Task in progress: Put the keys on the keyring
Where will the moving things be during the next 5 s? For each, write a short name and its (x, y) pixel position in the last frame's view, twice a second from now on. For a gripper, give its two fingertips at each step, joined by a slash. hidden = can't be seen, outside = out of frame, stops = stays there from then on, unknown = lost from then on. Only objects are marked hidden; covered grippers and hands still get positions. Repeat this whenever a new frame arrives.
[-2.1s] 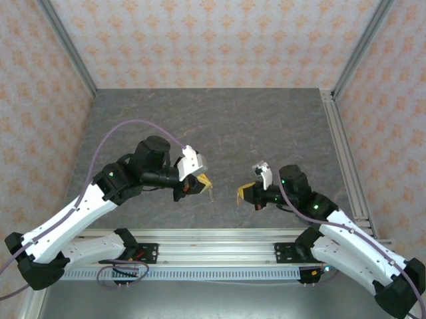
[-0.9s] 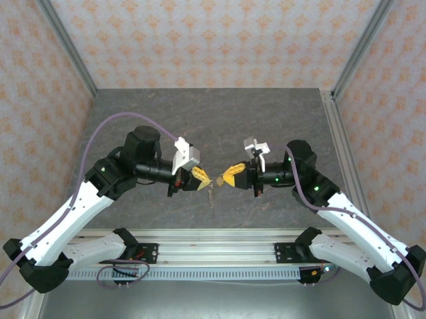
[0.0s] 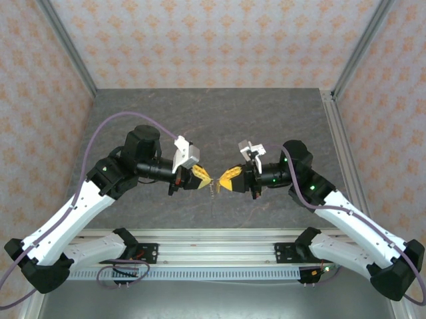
metal key holder plate with rings: (212, 194) (213, 195) (214, 193) (210, 191) (223, 200) (232, 207) stops
key with yellow head: (218, 186) (218, 187) (217, 185) (215, 181) (218, 175) (234, 169) (245, 177) stops
robot's left gripper: (210, 179)/(210, 180) (211, 179)/(211, 179) (211, 178)/(211, 178) (211, 178)/(211, 178) (211, 176)/(211, 176) (203, 161)/(209, 166) (197, 181)/(202, 183) (205, 192)/(209, 194) (211, 202)/(215, 204) (211, 204)/(215, 206) (213, 206)/(216, 208)
robot's right gripper: (221, 181)/(221, 181) (220, 181)/(220, 181) (220, 180)/(220, 180) (217, 178)/(217, 178) (217, 176)/(217, 176) (240, 164)/(240, 164) (250, 175)/(250, 175) stops

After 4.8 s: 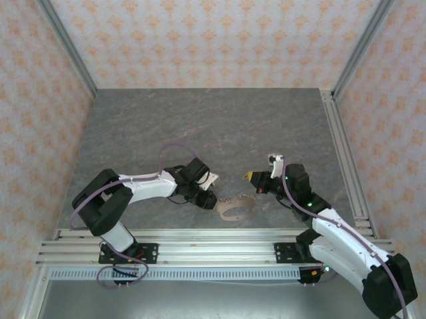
metal key holder plate with rings: (235, 207) (235, 207) (236, 207) (237, 207) (235, 203) (223, 194) (224, 189) (226, 189) (216, 193) (201, 219) (200, 219)
key with yellow head: (245, 177) (245, 177) (246, 177) (245, 178) (238, 183) (231, 184) (226, 187) (225, 186) (221, 183) (224, 183) (234, 177)
robot's left gripper: (211, 204)/(215, 206) (213, 207)/(215, 208) (214, 207)/(214, 208) (215, 206)/(216, 206) (217, 196)/(218, 196) (214, 184)/(214, 184) (215, 176)/(215, 177) (215, 173)/(215, 173) (218, 174)/(218, 174) (216, 171)/(216, 171) (186, 185)/(194, 188)
robot's right gripper: (250, 174)/(250, 174) (250, 173)/(250, 173) (250, 174)/(250, 174) (250, 175)/(250, 175) (243, 180)/(243, 180) (235, 181)/(235, 181) (230, 183)/(230, 183) (228, 181)/(228, 181) (223, 179)/(223, 179) (227, 178)/(227, 178) (238, 173)/(238, 173)

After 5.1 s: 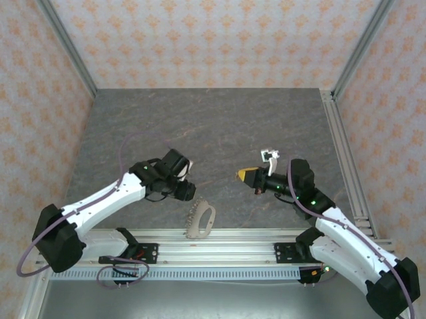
metal key holder plate with rings: (200, 219) (200, 219) (205, 214) (213, 205) (216, 200) (222, 199) (223, 201) (223, 201) (222, 202) hidden hidden
key with yellow head: (236, 176) (238, 174) (240, 171) (243, 171) (250, 174) (265, 177) (266, 179) (266, 179) (265, 179) (263, 179) (261, 180)
robot's left gripper: (182, 191)/(192, 194) (183, 207)/(194, 211) (189, 214)/(191, 215) (202, 199)/(203, 199) (203, 188)/(211, 192) (220, 198)/(226, 202) (226, 203)/(229, 205) (222, 206)/(225, 208) (220, 208)/(222, 209) (217, 206)/(219, 208) (215, 204)/(215, 204)
robot's right gripper: (240, 172)/(240, 172) (245, 168)/(245, 168) (245, 166)/(245, 166) (247, 164)/(247, 164) (253, 171)/(253, 171) (270, 175)/(270, 175) stops

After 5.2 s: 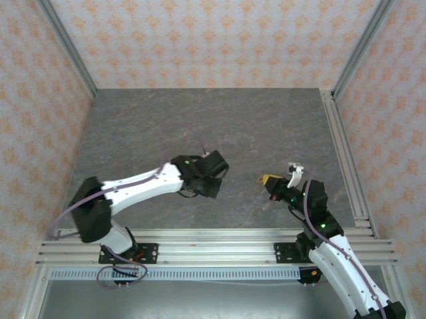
metal key holder plate with rings: hidden (225, 194) (227, 186) (230, 184) (226, 183) (229, 187) (229, 184) (231, 186) stops
key with yellow head: (260, 180) (242, 177) (236, 179) (235, 181) (233, 180) (233, 181) (234, 180) stops
robot's left gripper: (210, 190)/(211, 190) (217, 173)/(218, 173) (225, 166)/(225, 167) (227, 168)/(227, 168) (227, 169)/(227, 169) (228, 169)/(228, 169) (229, 169)/(229, 169) (231, 170)/(231, 170) stops
robot's right gripper: (265, 177)/(265, 177) (245, 174)/(245, 174) (241, 174)/(241, 174) (237, 175)/(237, 175) (236, 175)/(236, 175) (237, 176)/(237, 176) stops

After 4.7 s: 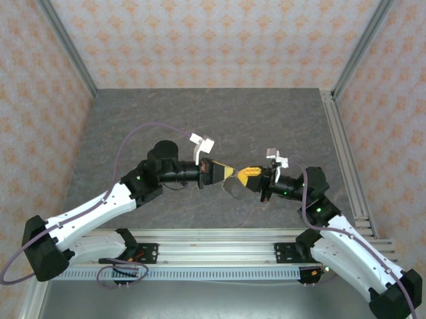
metal key holder plate with rings: (233, 185) (235, 189) (234, 187) (234, 187) (235, 193) (239, 194) (235, 188) (233, 187) (234, 184) stops
key with yellow head: (236, 180) (237, 180) (237, 180) (237, 181) (237, 180) (238, 180) (238, 182) (237, 182) (238, 180) (240, 175) (239, 172)
robot's left gripper: (232, 170)/(232, 170) (233, 169)/(233, 169) (233, 169)/(233, 170) (233, 171)/(233, 171) (236, 176)/(236, 176) (235, 177)/(236, 177) (232, 170)/(232, 170) (233, 170)/(233, 171) (233, 164)/(233, 164) stops

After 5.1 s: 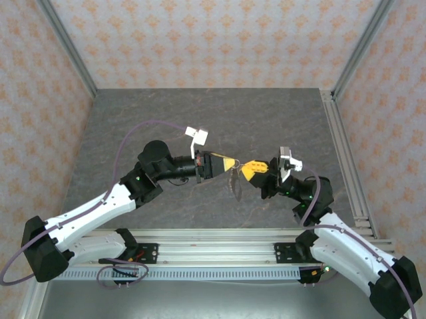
metal key holder plate with rings: (235, 183) (236, 183) (236, 183) (236, 184) (236, 185) (236, 187) (237, 190) (238, 194) (240, 195) (241, 193) (242, 199)
key with yellow head: (239, 171) (238, 170) (238, 170) (238, 170) (237, 171) (236, 171) (238, 176) (241, 182) (241, 185) (243, 185) (246, 189)
robot's left gripper: (234, 162)/(234, 162) (235, 162)/(235, 162) (236, 161)/(236, 161) (236, 162)/(236, 162) (234, 166)/(234, 166) (233, 168)/(233, 168) (236, 170)/(236, 170) (236, 175)/(236, 175) (237, 177)/(237, 177) (242, 176)/(242, 176) (249, 175)/(249, 175)
robot's right gripper: (244, 167)/(244, 167) (242, 166)/(242, 166) (243, 165)/(243, 165) (243, 165)/(243, 165) (243, 166)/(243, 165) (242, 166)/(242, 166) (242, 167)/(242, 167) (243, 168)/(244, 162) (247, 165)/(250, 156) (253, 171)/(257, 163) (257, 174)/(262, 165)

